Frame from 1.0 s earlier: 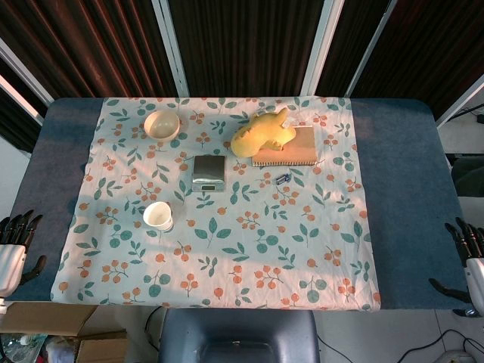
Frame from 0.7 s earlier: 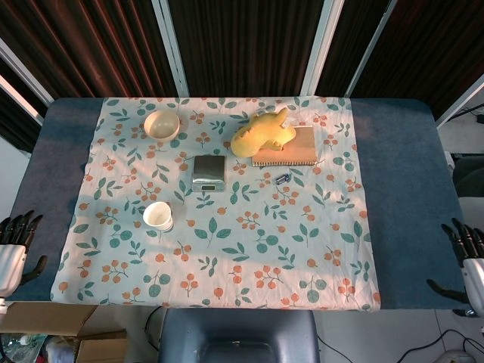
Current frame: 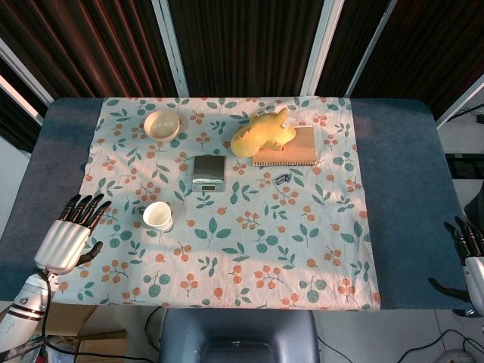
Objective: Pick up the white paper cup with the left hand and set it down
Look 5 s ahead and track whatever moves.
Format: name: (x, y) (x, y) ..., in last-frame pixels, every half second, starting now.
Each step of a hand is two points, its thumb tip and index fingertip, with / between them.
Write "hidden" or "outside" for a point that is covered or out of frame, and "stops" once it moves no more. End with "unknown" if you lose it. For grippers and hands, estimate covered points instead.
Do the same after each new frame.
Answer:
white paper cup: (159, 216) (159, 216) hidden hidden hidden (175, 216) (185, 214) (168, 213) stops
left hand: (101, 243)/(110, 202) (142, 225)/(154, 195) (167, 225)/(185, 202) (166, 225)/(182, 201) (166, 224)/(180, 204) (171, 224)/(184, 203) (178, 220)/(185, 202) (160, 218)/(167, 201) (157, 224)/(165, 190) (160, 224)/(176, 191) (166, 222)/(183, 195)
right hand: (429, 279)/(445, 223) (434, 278)/(451, 222) (433, 280)/(450, 225) (435, 280)/(453, 225) (437, 280)/(455, 225) (438, 280)/(456, 225) (440, 281)/(459, 225) (434, 282)/(451, 225) stops

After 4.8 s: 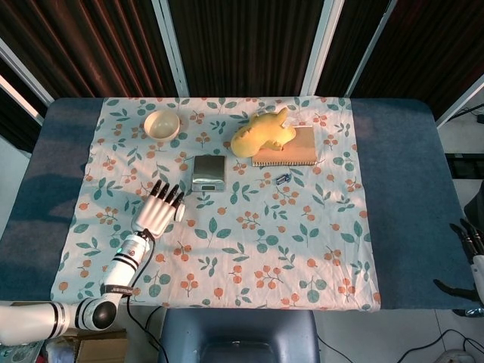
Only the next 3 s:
left hand: (166, 222)/(183, 193) (167, 221)/(184, 197) (168, 220)/(182, 201) (172, 216)/(182, 196) (168, 213)/(172, 192) (160, 214)/(157, 189) (158, 215)/(151, 178)

